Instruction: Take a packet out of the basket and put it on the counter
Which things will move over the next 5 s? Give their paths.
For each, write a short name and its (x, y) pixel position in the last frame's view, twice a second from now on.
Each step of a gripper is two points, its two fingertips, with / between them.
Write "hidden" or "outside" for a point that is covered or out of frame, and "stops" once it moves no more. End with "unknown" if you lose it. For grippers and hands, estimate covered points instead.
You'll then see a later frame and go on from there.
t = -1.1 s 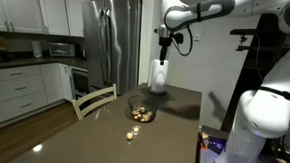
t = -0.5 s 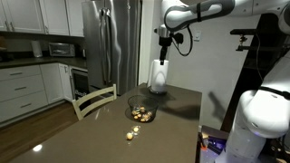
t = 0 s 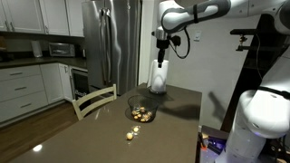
gripper: (162, 62)/(160, 67) (154, 72)/(152, 77) (146, 85)/(146, 89) (144, 97)/(143, 101) (144, 104)/(143, 108) (145, 109)/(144, 113) (147, 113)/(146, 117) (149, 115)/(148, 119) (149, 117)/(149, 119) (148, 117)/(148, 117) (146, 114)/(146, 114)

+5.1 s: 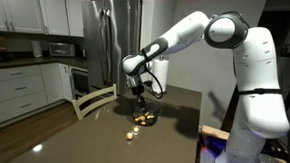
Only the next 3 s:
small gold wrapped candy packet: (144, 113) (141, 108) (139, 107) (137, 115) (136, 122) (150, 128) (165, 133)
gripper: (146, 113)/(146, 113) (142, 106)/(142, 106) (138, 103)/(138, 103) (138, 114)/(139, 114) (135, 121)/(135, 122) (133, 122)/(135, 124) (132, 119)/(136, 125)

